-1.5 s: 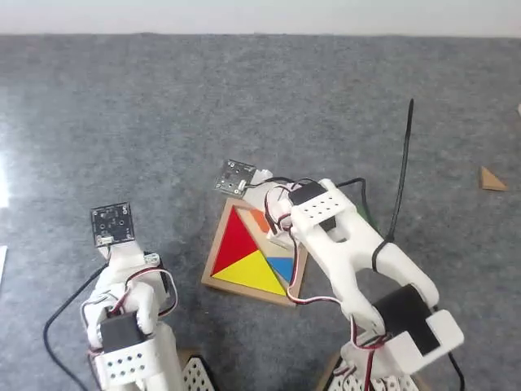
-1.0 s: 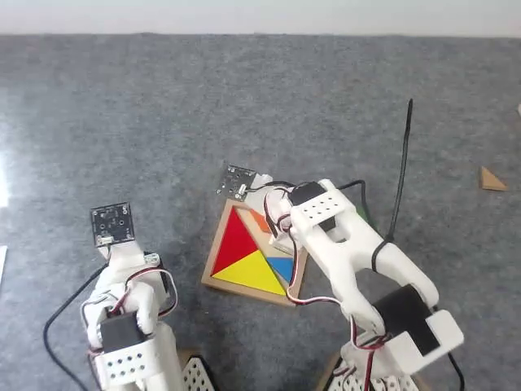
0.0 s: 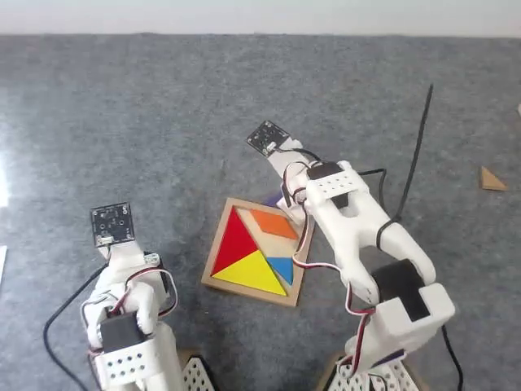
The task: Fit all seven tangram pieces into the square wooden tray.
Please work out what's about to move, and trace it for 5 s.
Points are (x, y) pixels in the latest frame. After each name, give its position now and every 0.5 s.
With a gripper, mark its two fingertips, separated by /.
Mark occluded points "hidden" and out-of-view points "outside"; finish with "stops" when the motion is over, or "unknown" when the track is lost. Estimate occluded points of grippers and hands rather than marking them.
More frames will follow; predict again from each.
square wooden tray: (260, 252) (256, 256) (252, 260) (248, 263) (244, 265) (241, 267) (241, 267) (241, 267) (244, 264) stops
large red triangle: (234, 244) (233, 244) (231, 244) (228, 244) (226, 245) (223, 246) (223, 246) (223, 246) (226, 243) stops
large yellow triangle: (252, 274) (243, 276) (235, 278) (229, 279) (223, 279) (218, 279) (218, 279) (218, 279) (223, 278) stops
small blue triangle: (283, 267) (274, 275) (265, 283) (258, 287) (251, 290) (245, 293) (245, 293) (245, 293) (250, 290) (255, 287) (255, 287)
orange parallelogram: (274, 224) (274, 231) (274, 239) hidden hidden hidden hidden hidden hidden (262, 234) (262, 234)
right gripper: (298, 214)/(305, 208) (296, 221)/(303, 214) (295, 228)/(302, 221) (287, 236)/(294, 228) (277, 243)/(284, 235) (268, 251)/(274, 243) (260, 240)/(267, 232) (249, 261)/(255, 253) (246, 247)/(253, 238) (246, 235)/(252, 227) (258, 234)/(264, 226)

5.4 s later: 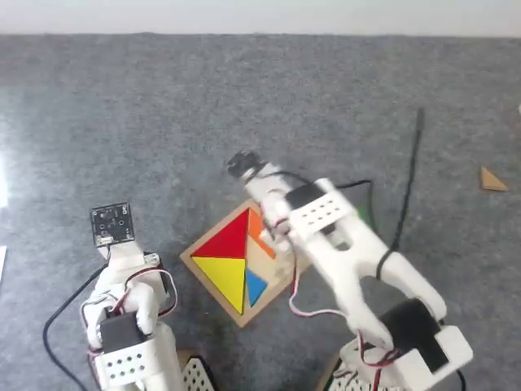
square wooden tray: (246, 261) (246, 261) (245, 261) (236, 262) (229, 261) stops
large yellow triangle: (226, 277) (226, 277) (225, 277) (214, 272) (204, 268) stops
small blue triangle: (255, 287) (255, 287) (254, 287) (239, 288) (226, 288) stops
orange parallelogram: (262, 234) (262, 234) (262, 234) (258, 238) (255, 242) stops
right gripper: (278, 234)/(285, 226) (293, 242)/(301, 235) (293, 244)/(301, 237) (284, 259)/(291, 252) (281, 261)/(288, 253) (265, 270)/(272, 263) (254, 268)/(261, 260) (246, 275)/(252, 267) (235, 295)/(240, 286) (230, 305)/(234, 297) (231, 297)/(236, 288)

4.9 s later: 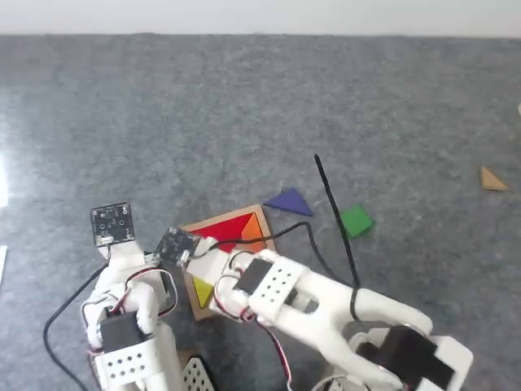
small blue triangle: (225, 288) (225, 284) (225, 278) stops
purple triangle: (290, 203) (290, 203) (290, 203) hidden hidden hidden hidden (287, 203) (275, 196) stops
right gripper: (231, 299)/(236, 290) (232, 289)/(237, 280) (236, 282)/(242, 273) (262, 237)/(269, 228) (272, 215)/(279, 206) (281, 216)/(287, 202) (286, 215)/(294, 195) (289, 215)/(297, 193) (290, 211)/(299, 190) (277, 206)/(285, 184) (267, 201)/(271, 178)

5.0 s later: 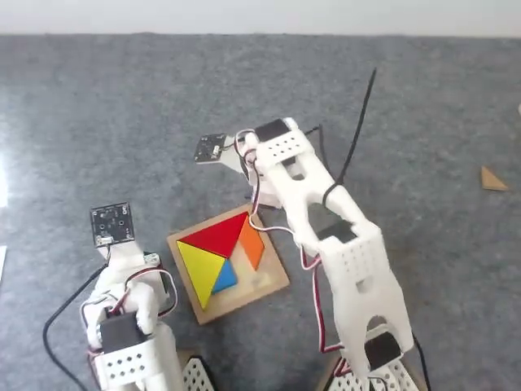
purple triangle: (271, 195) (263, 191) (260, 193) (259, 192) (259, 191) hidden hidden (258, 189) (259, 189) hidden hidden
right gripper: (267, 201)/(271, 178) (266, 195)/(272, 174) (261, 199)/(265, 178) (261, 197)/(265, 176) (261, 196)/(265, 175) (252, 197)/(255, 176) (254, 195)/(258, 175) (256, 195)/(260, 175) (258, 194)/(262, 175) (257, 192)/(262, 173) (252, 201)/(257, 182)

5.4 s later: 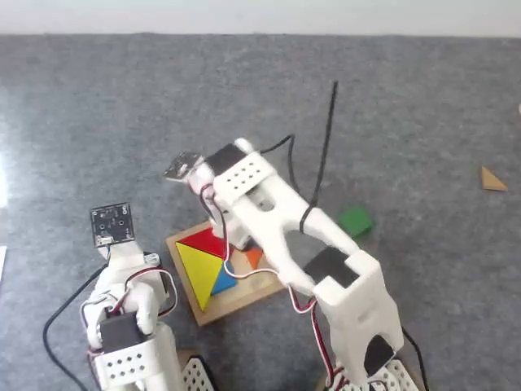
small blue triangle: (225, 280) (225, 280) (225, 280) (225, 280) (225, 280) (225, 288) (220, 295) stops
purple triangle: (244, 239) (245, 245) hidden hidden hidden (237, 266) (234, 271) (232, 273) (233, 274) stops
right gripper: (239, 244)/(248, 226) (239, 248)/(249, 231) (229, 263)/(239, 246) (228, 264)/(238, 247) (227, 261)/(237, 244) (232, 268)/(242, 251) (225, 275)/(235, 256) (211, 262)/(223, 244) (207, 256)/(220, 239) (207, 256)/(219, 240) (210, 259)/(220, 243)

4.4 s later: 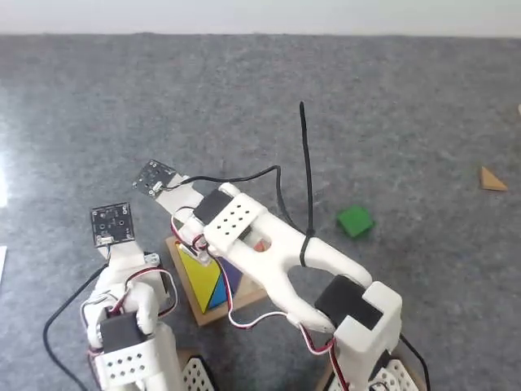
purple triangle: (233, 274) (234, 276) (236, 278) (244, 281) (254, 284) (254, 284) (254, 284) (254, 286) (254, 286) (254, 286) hidden
right gripper: (207, 256)/(219, 239) (209, 259)/(220, 243) (212, 262)/(221, 246) (222, 264)/(230, 249) (233, 266)/(240, 253) (233, 274)/(240, 262) (234, 283)/(240, 271) (232, 288)/(236, 277) (237, 288)/(240, 276) (240, 288)/(244, 276) (237, 297)/(241, 286)

